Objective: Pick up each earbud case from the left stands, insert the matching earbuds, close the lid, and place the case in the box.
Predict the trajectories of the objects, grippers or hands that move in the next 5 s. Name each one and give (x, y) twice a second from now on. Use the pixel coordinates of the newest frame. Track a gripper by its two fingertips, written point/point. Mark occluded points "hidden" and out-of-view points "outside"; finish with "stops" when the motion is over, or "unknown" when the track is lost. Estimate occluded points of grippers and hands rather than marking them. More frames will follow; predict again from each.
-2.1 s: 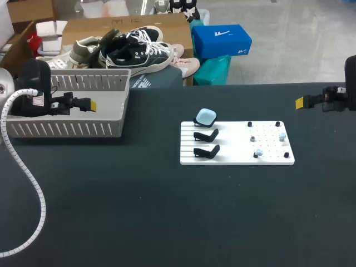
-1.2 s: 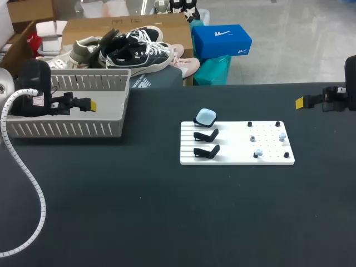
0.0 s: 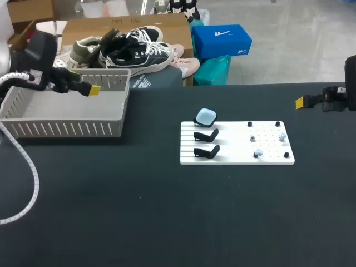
robot's left gripper: (78, 80)/(97, 91) (103, 72)/(109, 94) (132, 77)/(134, 100) (157, 85)/(158, 108) (174, 92)/(176, 113) (182, 98)/(184, 117) (190, 102)/(191, 116) (191, 105)/(192, 116) (195, 109)/(195, 120) (197, 111)/(198, 121) (199, 112)/(199, 121)

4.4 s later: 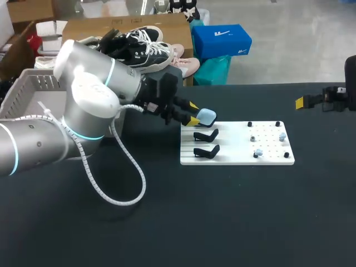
light blue earbud case: (206, 117) (206, 117) (206, 117) (206, 116) (206, 115) (206, 114) (205, 105) (210, 102) (216, 105) (217, 108) (218, 108)
robot's left gripper: (197, 111)/(198, 122) (199, 112)/(200, 122) (200, 112)/(201, 121) (201, 113)/(202, 121) (202, 114)/(202, 122) (202, 114)/(203, 120) (200, 104)/(200, 110) (205, 100)/(205, 106) (211, 102)/(211, 109) (213, 106)/(212, 113) (213, 106)/(212, 113)

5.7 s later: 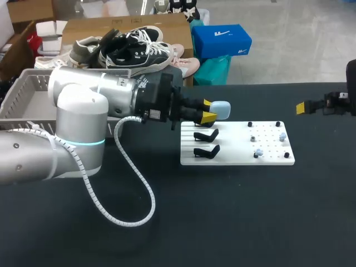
light blue earbud case: (220, 110) (223, 113) (227, 116) (231, 118) stops
robot's left gripper: (215, 109)/(215, 116) (223, 110)/(222, 117) (227, 116)/(226, 122) stops
robot's right gripper: (299, 110)/(323, 111) (292, 128)/(316, 122) (282, 139)/(305, 132) (261, 141)/(285, 133) (237, 134)/(262, 127) (232, 127)/(257, 121) (235, 124)/(261, 119) (236, 123)/(263, 118) (236, 120)/(263, 115) (239, 109)/(266, 102) (273, 115)/(301, 102)

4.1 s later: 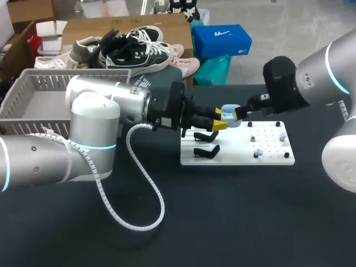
light blue earbud case: (231, 116) (231, 116) (231, 116) (231, 116) (231, 116) (231, 117) (230, 118) (228, 119) (225, 121) stops
robot's left gripper: (227, 118)/(226, 124) (227, 118)/(226, 124) (227, 118)/(226, 124) (227, 118)/(226, 124) (227, 118)/(226, 124) (227, 118)/(226, 124) (226, 119)/(225, 126) (221, 121)/(220, 129) stops
robot's right gripper: (236, 117)/(263, 112) (246, 108)/(273, 99) (277, 121)/(305, 107) (275, 133)/(303, 117) (282, 136)/(294, 129) (280, 137)/(294, 131) (277, 135)/(297, 127) (277, 139)/(293, 132) (278, 139)/(291, 133) stops

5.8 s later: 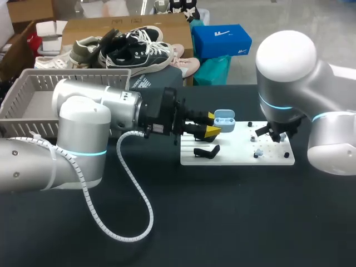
light blue earbud: (283, 136) (283, 136) (286, 132) (294, 125) hidden hidden (240, 119) (238, 116) (238, 115) (239, 117) (240, 118)
robot's right gripper: (280, 138)/(288, 135) (282, 138)/(286, 136) (283, 134)/(288, 132) (289, 125)/(295, 123) (275, 126)/(281, 123) (252, 126)/(258, 124) (237, 124)/(243, 121) (239, 123)/(245, 121) (237, 121)/(244, 120) stops

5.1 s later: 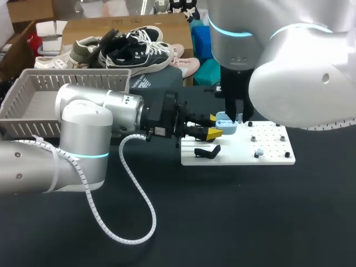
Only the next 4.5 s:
light blue earbud: (240, 118) (234, 116) (231, 116) (230, 117) (231, 118) (231, 118) (230, 120) stops
robot's right gripper: (237, 119)/(244, 120) (233, 116)/(239, 117) (229, 116)/(235, 117) (229, 117)/(235, 118) (230, 119)/(236, 119) (230, 120)/(236, 121) (229, 121)/(235, 122) (222, 115)/(236, 116) (242, 112)/(259, 116) (256, 125)/(273, 130)

